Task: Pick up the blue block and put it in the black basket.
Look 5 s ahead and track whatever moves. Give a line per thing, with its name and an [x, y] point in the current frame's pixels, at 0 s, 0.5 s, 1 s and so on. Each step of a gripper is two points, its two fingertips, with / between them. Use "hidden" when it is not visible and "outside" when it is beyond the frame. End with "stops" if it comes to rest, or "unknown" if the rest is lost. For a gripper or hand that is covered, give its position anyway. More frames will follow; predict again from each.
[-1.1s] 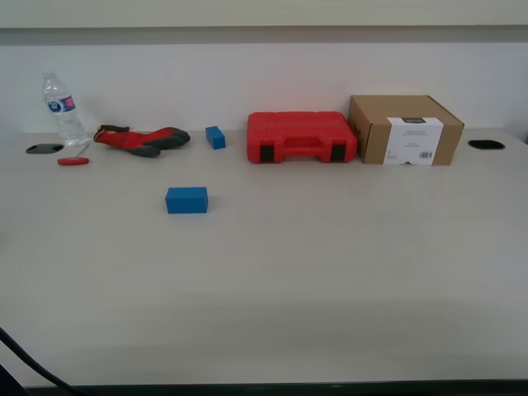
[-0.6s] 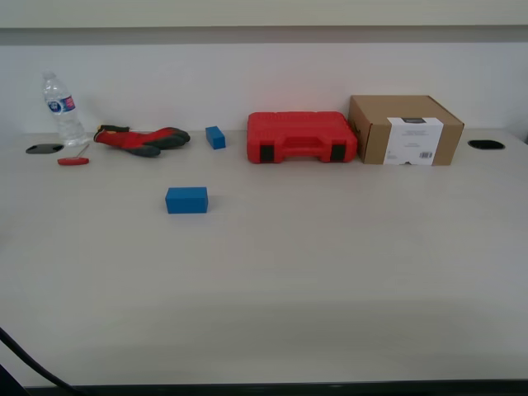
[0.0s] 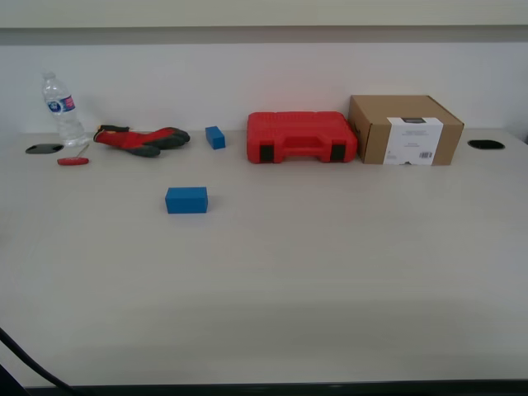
robot's left gripper: outside [146, 77]/[146, 77] [177, 147]/[177, 147] [188, 168]/[192, 182] [187, 173]/[191, 192] [192, 191]/[197, 209] [192, 196]/[196, 205] [114, 127]/[127, 132] outside outside outside

